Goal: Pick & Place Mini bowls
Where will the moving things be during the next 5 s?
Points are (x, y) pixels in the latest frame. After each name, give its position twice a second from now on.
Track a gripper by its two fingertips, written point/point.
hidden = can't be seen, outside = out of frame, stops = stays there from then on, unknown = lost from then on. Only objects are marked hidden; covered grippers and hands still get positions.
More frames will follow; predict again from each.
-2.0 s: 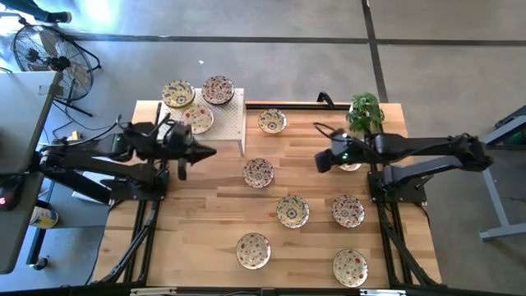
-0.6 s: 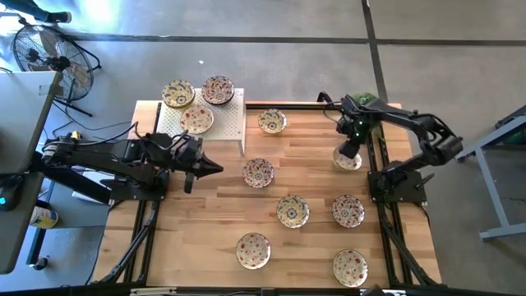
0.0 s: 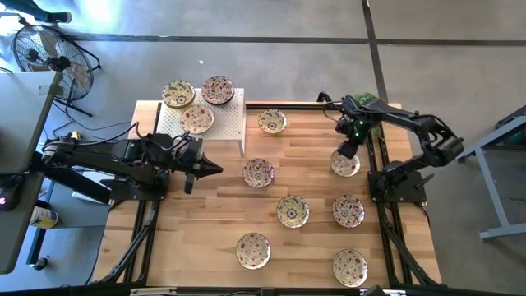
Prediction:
white mini bowl with red flowers: (345, 163) (344, 165) (344, 166) (336, 162) (318, 158) (298, 161) (290, 158) (289, 145) (286, 143) (284, 146) (286, 155)
robot's left gripper: (223, 171)/(223, 171) (222, 178)/(222, 178) (223, 177)/(223, 177) (223, 176)/(223, 176) (224, 173)/(224, 173) (224, 170)/(224, 170) (226, 159)/(226, 159) (245, 154)/(245, 155) (252, 146)/(254, 147) (268, 135)/(269, 144) (273, 155)/(270, 162)
robot's right gripper: (347, 154)/(350, 150) (347, 155)/(348, 154) (347, 161)/(350, 158) (344, 160)/(344, 159) (329, 150)/(330, 150) (307, 161)/(307, 161) (302, 151)/(302, 151) (299, 138)/(299, 138) (296, 136)/(296, 136) (294, 143)/(294, 143) (297, 152)/(298, 152)

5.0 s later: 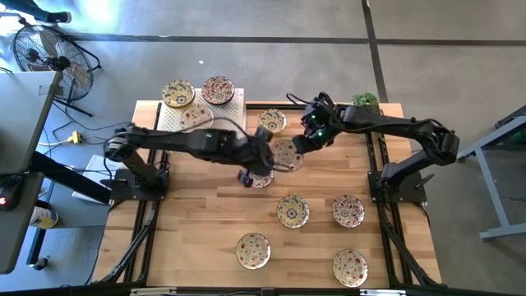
white mini bowl with red flowers: (286, 155) (283, 158) (282, 159) (280, 160) (275, 153) (253, 125) hidden hidden (196, 115) stops
robot's left gripper: (273, 155)/(270, 162) (275, 161)/(271, 168) (271, 164)/(267, 170) (270, 164)/(266, 169) (265, 164)/(265, 164) (249, 143)/(249, 143) (220, 123)/(220, 123) (201, 121)/(201, 121) (202, 122)/(202, 122) (205, 123)/(205, 123) (204, 124)/(206, 127)
robot's right gripper: (297, 152)/(298, 152) (293, 152)/(293, 152) (293, 154)/(293, 154) (290, 155)/(290, 154) (287, 149)/(289, 147) (303, 122)/(303, 120) (303, 120)/(303, 120) (303, 118)/(304, 118) (302, 113)/(302, 113) stops

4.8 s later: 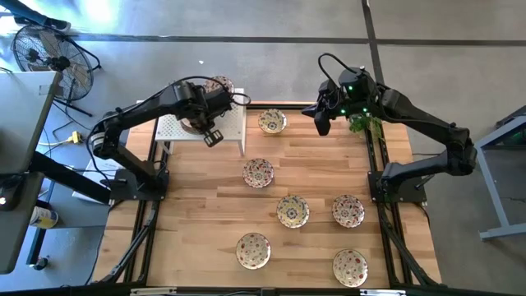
robot's left gripper: (206, 125)/(206, 125) (200, 123)/(205, 129) (208, 114)/(213, 121) (227, 109)/(228, 109) (235, 104)/(235, 104) (215, 116)/(215, 116) (213, 120)/(213, 120) (214, 120)/(214, 120) (216, 126)/(216, 126) (207, 131)/(207, 131) (203, 137)/(203, 137)
robot's right gripper: (302, 112)/(302, 112) (302, 113)/(302, 112) (302, 112)/(302, 112) (299, 112)/(299, 112) (298, 109)/(298, 109) (297, 107)/(297, 107) (296, 104)/(296, 104) (294, 109)/(294, 109) (281, 141)/(282, 139) (275, 177)/(271, 167) (273, 182)/(269, 177)

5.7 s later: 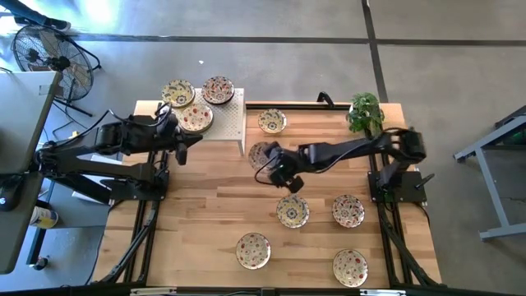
red and blue patterned mini bowl: (265, 158) (262, 158) (260, 157) (258, 158) (257, 159) (255, 161) (255, 163) (255, 163) (253, 164) (247, 160) (229, 117)
robot's left gripper: (203, 137)/(203, 137) (223, 142)/(225, 143) (237, 151)/(244, 154) (240, 154)/(245, 156) (241, 155)/(244, 157) (240, 158)/(243, 159) (239, 161)/(242, 162) (239, 159)/(241, 161) (239, 158)/(239, 158) (232, 152)/(232, 152) (213, 104)/(213, 104)
robot's right gripper: (272, 170)/(271, 170) (275, 165)/(275, 165) (273, 167)/(273, 166) (269, 170)/(269, 170) (269, 170)/(268, 170) (268, 172)/(268, 172) (268, 172)/(268, 172) (268, 172)/(268, 172) (268, 173)/(265, 171) (273, 160)/(268, 154) (280, 139)/(280, 138)

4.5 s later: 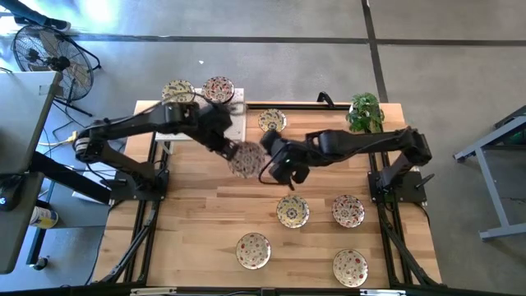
red and blue patterned mini bowl: (247, 160) (229, 117) (218, 87) stops
robot's left gripper: (232, 152)/(232, 152) (213, 104)/(213, 104) (203, 86)/(203, 86) (202, 86)/(204, 86) (198, 79)/(202, 80) (209, 79)/(210, 79) (222, 112)/(222, 112) (221, 127)/(221, 127) stops
robot's right gripper: (273, 160)/(268, 154) (280, 139)/(280, 138) (278, 140)/(278, 139) (278, 135)/(278, 135) (279, 132)/(279, 132) (277, 124)/(277, 124) (283, 155)/(283, 155) (324, 229)/(324, 222) (346, 257)/(344, 247) (348, 255)/(346, 249) (344, 260)/(343, 260)

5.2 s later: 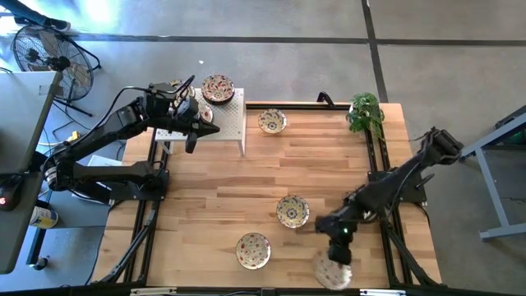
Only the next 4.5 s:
white mini bowl with red flowers: (333, 270) (286, 210) (256, 176) (251, 178) (246, 178) (245, 178) (245, 178) (245, 178) hidden (246, 179)
robot's left gripper: (220, 130)/(220, 130) (220, 129)/(220, 129) (213, 128)/(213, 128) (212, 128)/(212, 128) (209, 132)/(209, 132) (209, 142)/(209, 142) (221, 165)/(221, 165) (234, 178)/(234, 178) (247, 187)/(248, 189) (250, 187)/(250, 197)
robot's right gripper: (333, 256)/(333, 256) (285, 179)/(285, 179) (270, 175)/(270, 175) (262, 176)/(263, 176) (257, 176)/(258, 176) (258, 160)/(261, 156) (264, 153)/(264, 153) (291, 152)/(291, 152) (311, 153)/(311, 153) (314, 156)/(314, 156)

